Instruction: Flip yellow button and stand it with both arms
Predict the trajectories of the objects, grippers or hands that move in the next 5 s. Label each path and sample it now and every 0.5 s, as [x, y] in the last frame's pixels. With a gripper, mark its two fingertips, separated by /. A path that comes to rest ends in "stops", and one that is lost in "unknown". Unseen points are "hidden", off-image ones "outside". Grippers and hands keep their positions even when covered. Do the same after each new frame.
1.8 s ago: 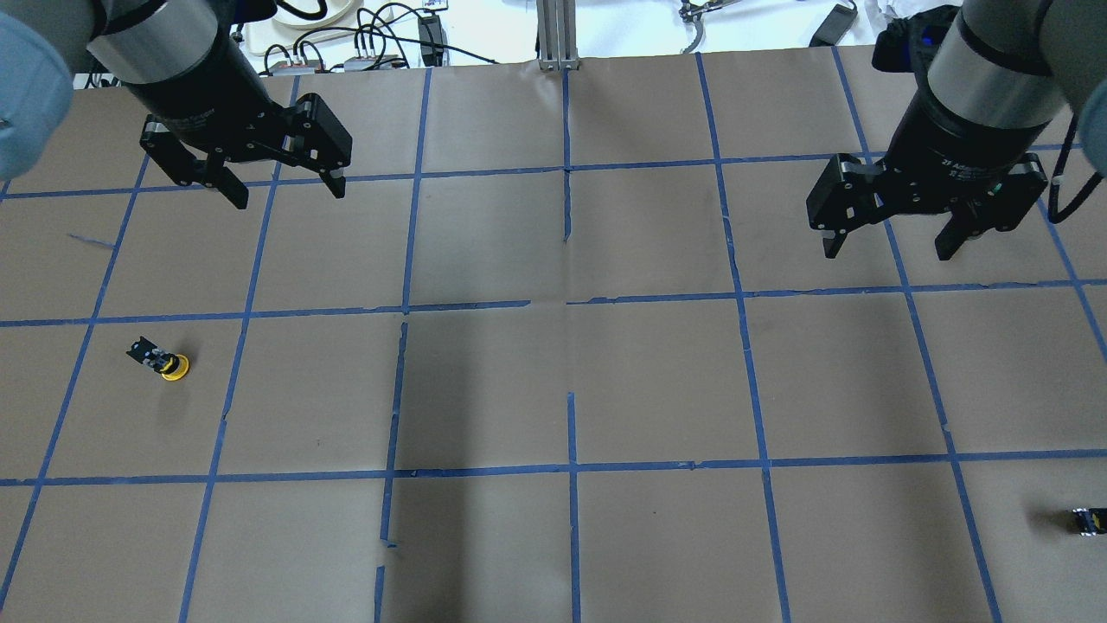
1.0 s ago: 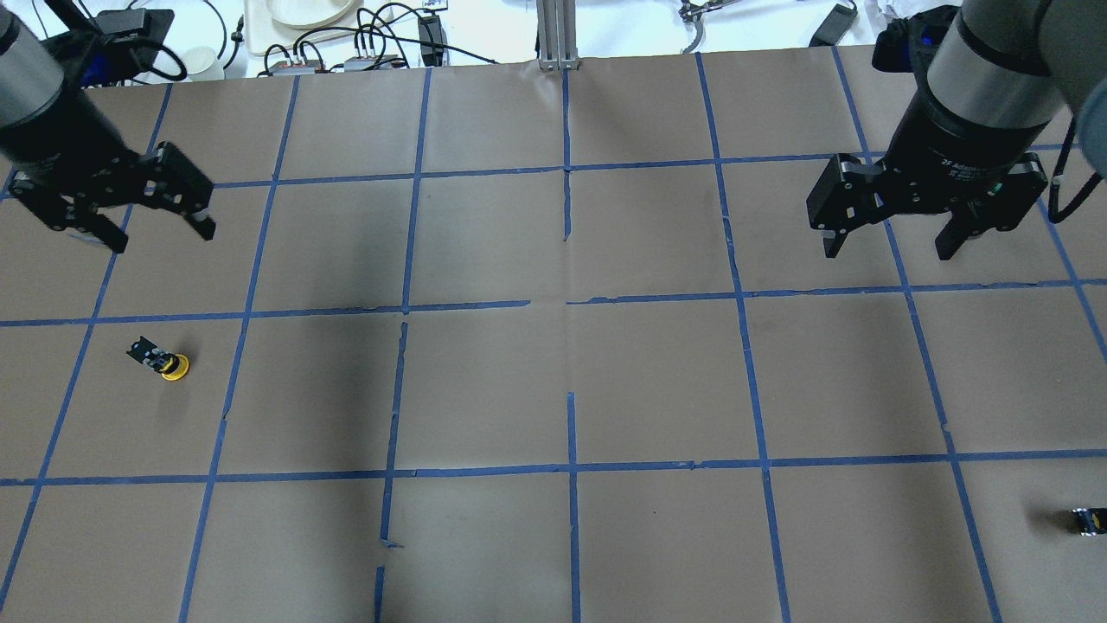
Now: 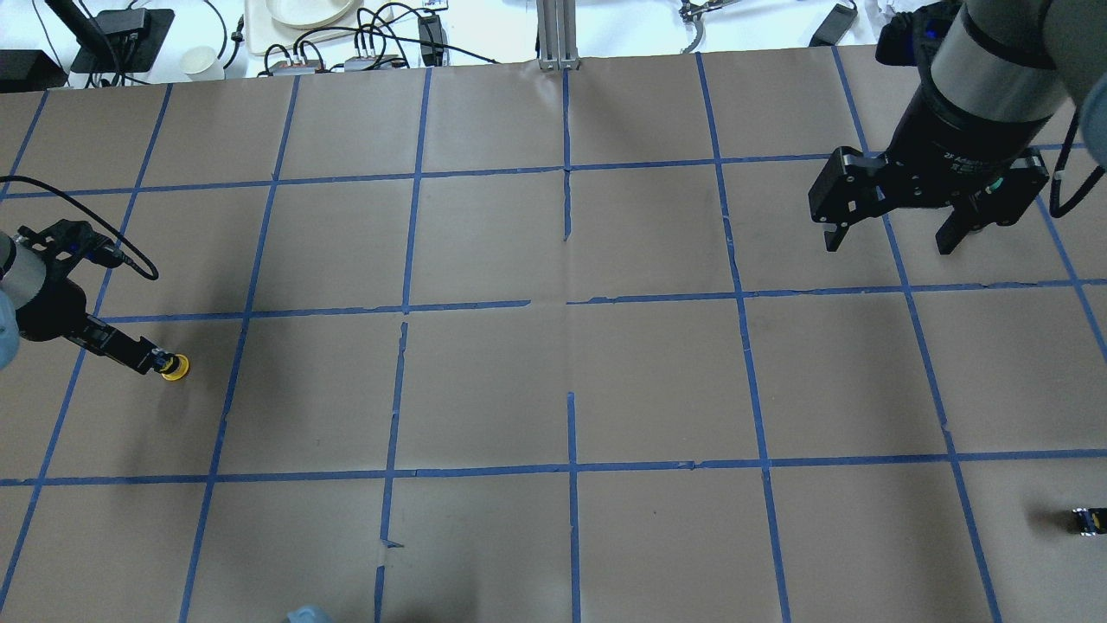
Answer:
yellow push button: [159, 360] [159, 360] [160, 360] [161, 360] [185, 335] [224, 294] [262, 254] [394, 179] [494, 99] [548, 67] [594, 70]
robot's left gripper: [94, 343]/[146, 365] [102, 353]/[152, 374] [112, 354]/[162, 368] [125, 357]/[160, 367] [129, 353]/[153, 360] [134, 320]/[157, 326] [213, 258]/[232, 257] [390, 189]/[404, 173] [474, 120]/[476, 87] [537, 98]/[535, 57] [578, 111]/[578, 67]
robot's right gripper: [833, 243]/[936, 246] [833, 246]/[936, 248] [828, 247]/[928, 249] [820, 238]/[919, 241] [800, 224]/[896, 236] [802, 227]/[898, 244] [811, 221]/[907, 245] [757, 175]/[830, 241] [712, 112]/[752, 207] [709, 36]/[726, 140] outside/[696, 82]

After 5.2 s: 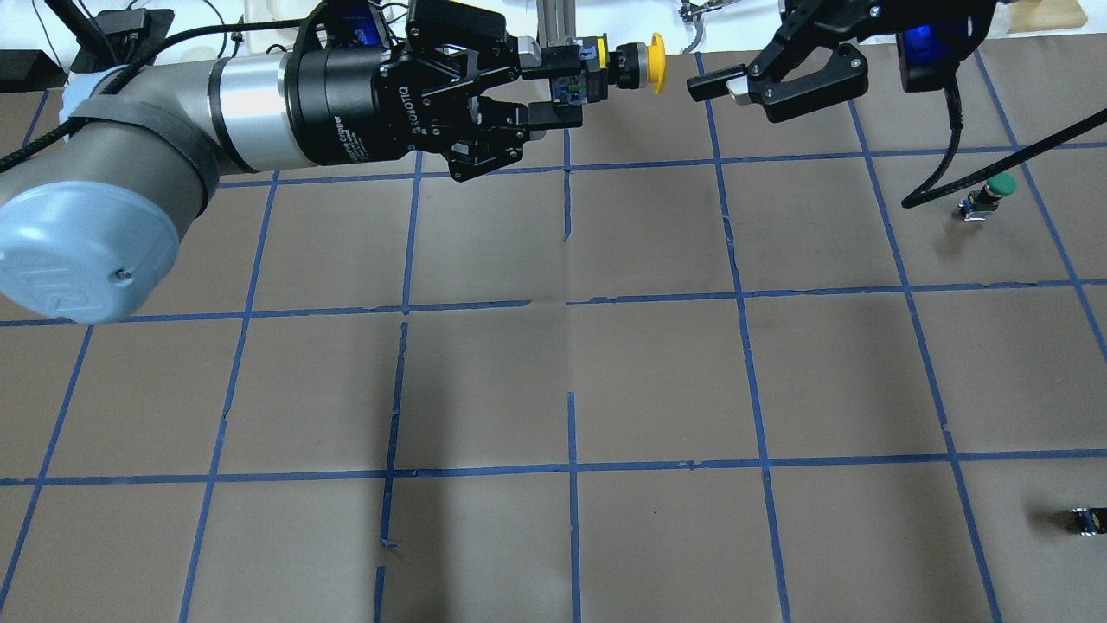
yellow push button: [607, 67] [618, 67] [620, 61] [621, 56] [623, 58] [624, 57] [624, 56] [653, 50] [696, 55] [790, 154] [906, 244]
robot's left gripper: [588, 106]/[587, 60] [598, 107]/[597, 61] [599, 101]/[597, 55] [600, 97]/[597, 50] [600, 97]/[597, 49] [600, 97]/[598, 50] [601, 102]/[598, 52] [594, 116]/[590, 35] [524, 160]/[539, 96] [386, 207]/[435, 178] [239, 155]/[319, 158]
robot's right gripper: outside/[686, 94] [672, 22]/[684, 133] [665, 24]/[676, 134] [656, 27]/[665, 129] [646, 54]/[649, 102] [645, 47]/[648, 95] [646, 45]/[648, 93] [648, 43]/[650, 91] [720, 40]/[722, 87] [804, 128]/[822, 169] [897, 220]/[931, 235]

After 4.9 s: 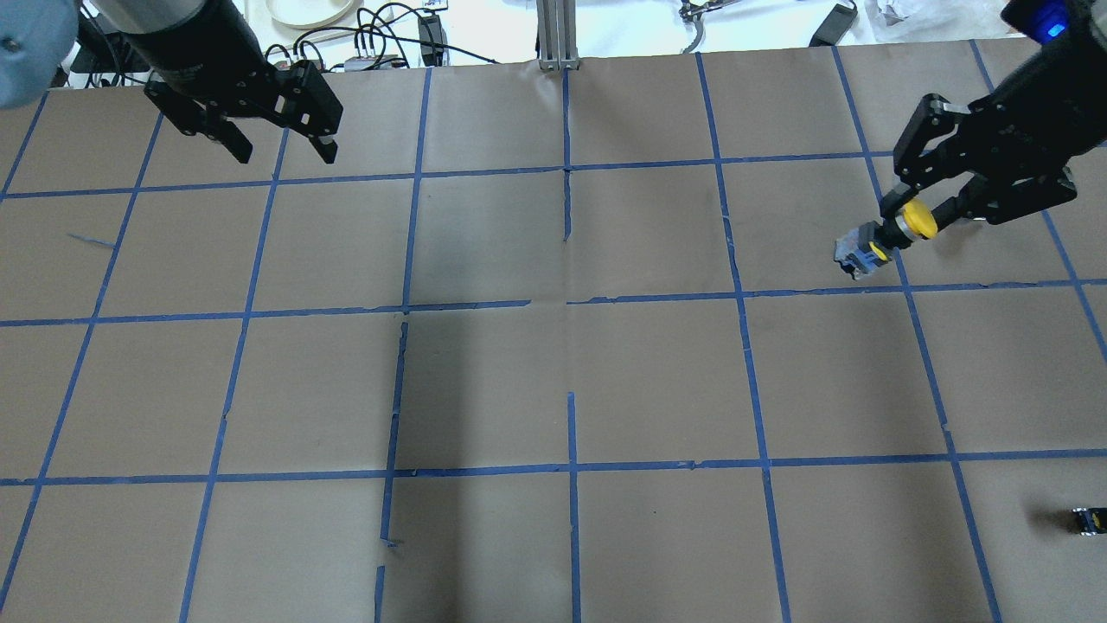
yellow push button: [886, 239] [1007, 269] [1055, 286] [1050, 288] [1045, 296] [1039, 306] [1034, 316] [1031, 321] stops
robot's left gripper: [256, 158]/[332, 157] [231, 191]/[318, 199] [236, 188]/[319, 188] [236, 187]/[319, 185] [230, 185]/[315, 183] [207, 185]/[297, 183] [231, 187]/[319, 181] [239, 188]/[327, 182] [238, 187]/[326, 181] [218, 190]/[310, 187] [221, 190]/[312, 187]
robot's right gripper: [880, 210]/[913, 229] [999, 247]/[1031, 240] [1043, 270]/[1061, 249] [1047, 289]/[1053, 262] [1048, 296]/[1046, 268] [1039, 310]/[1033, 283] [1033, 320]/[1026, 293] [1028, 325]/[1021, 298] [1030, 328]/[1021, 296] [1045, 332]/[1035, 274] [1080, 318]/outside

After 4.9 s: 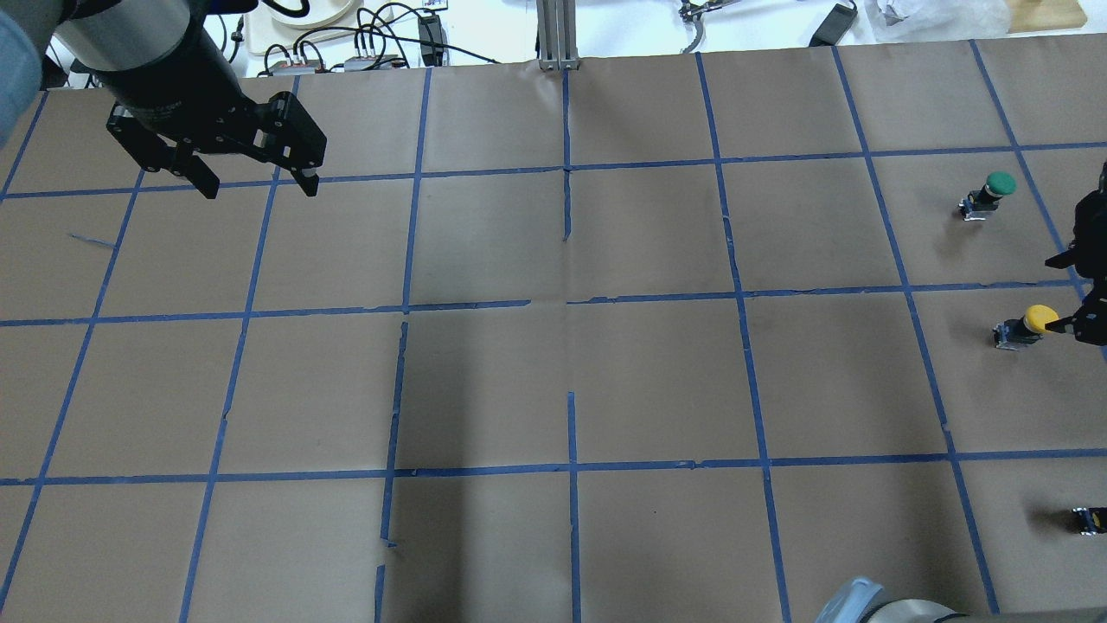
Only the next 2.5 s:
robot's left gripper: [221, 190]/[312, 187] [217, 188]/[309, 185] [215, 185]/[306, 181] [208, 174]/[300, 170] stops
robot's right gripper: [1071, 318]/[1099, 266] [1083, 283]/outside [958, 236]/[1061, 257] [820, 266]/[925, 277] [797, 289]/[899, 297] [805, 276]/[909, 283]

